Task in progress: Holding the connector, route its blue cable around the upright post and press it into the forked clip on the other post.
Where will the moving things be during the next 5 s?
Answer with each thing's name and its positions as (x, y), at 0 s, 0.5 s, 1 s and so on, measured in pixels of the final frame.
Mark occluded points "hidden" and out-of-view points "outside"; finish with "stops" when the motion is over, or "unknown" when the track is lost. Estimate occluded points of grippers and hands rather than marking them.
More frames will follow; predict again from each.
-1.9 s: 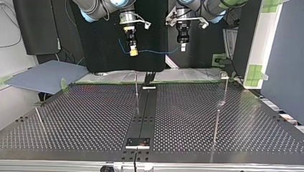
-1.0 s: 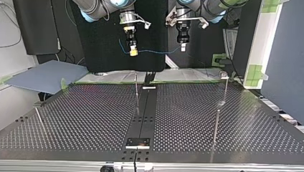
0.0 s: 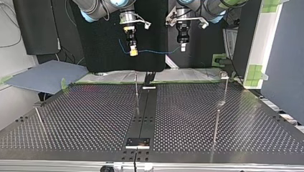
blue cable: (162, 53) (162, 53) (162, 53) (162, 53) (162, 53) (162, 53) (162, 53) (163, 50) (161, 49) (162, 58) (163, 66)
robot's left gripper: (183, 50) (183, 50) (183, 50) (183, 50) (183, 50) (183, 49) (183, 49) (186, 47) (182, 50) (187, 62) (192, 72)
robot's right gripper: (136, 55) (136, 55) (136, 55) (136, 55) (136, 55) (136, 55) (136, 55) (137, 49) (134, 46) (133, 52) (136, 64)

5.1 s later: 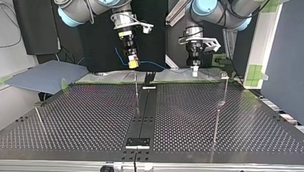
blue cable: (163, 67) (166, 74) (173, 82) (183, 90) (190, 100) (195, 109) (198, 115) (199, 116) (197, 115) (195, 114) (192, 113)
robot's left gripper: (194, 74) (207, 84) (223, 96) (233, 106) (242, 117) (247, 129) (250, 131) (243, 131) (239, 129) (230, 127) (227, 126)
robot's right gripper: (136, 66) (136, 73) (143, 80) (154, 88) (159, 100) (165, 109) (168, 121) (171, 117) (168, 114) (163, 107) (161, 101)

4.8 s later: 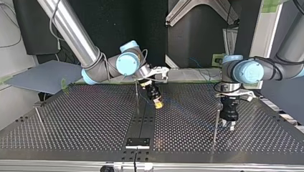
blue cable: (193, 114) (190, 112) (186, 115) (182, 113) (178, 109) (176, 103) (176, 99) (177, 96) (182, 91) (187, 87) (189, 86)
robot's left gripper: (229, 127) (226, 126) (221, 124) stops
robot's right gripper: (162, 104) (156, 97) (142, 95) (131, 89) (119, 83) (114, 72) (118, 55) (118, 52) (117, 61) (120, 63) (122, 62)

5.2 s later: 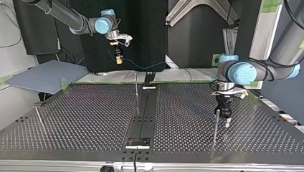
robot's left gripper: (223, 123) (225, 120) (224, 118) (227, 119) (226, 113) (222, 111) (227, 112) (221, 104) (224, 98) (220, 95) (227, 93)

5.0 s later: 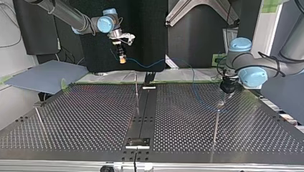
blue cable: (193, 82) (193, 82) (193, 82) (190, 83) (188, 84) stops
robot's left gripper: (227, 93) (225, 93) (233, 91) (262, 98) (271, 112) (249, 110) (242, 104) (239, 103) (237, 106) (226, 109) (230, 112)
robot's right gripper: (125, 62) (125, 62) (125, 62) (123, 63) (118, 66) stops

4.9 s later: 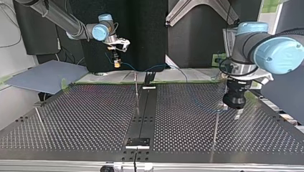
blue cable: (187, 85) (187, 85) (185, 89) (182, 95) (183, 94) (187, 90) (187, 89) stops
robot's left gripper: (232, 113) (228, 112) (234, 121) (253, 140) (252, 154) (242, 148) (235, 137) (230, 130) (233, 128) (230, 126) (227, 125)

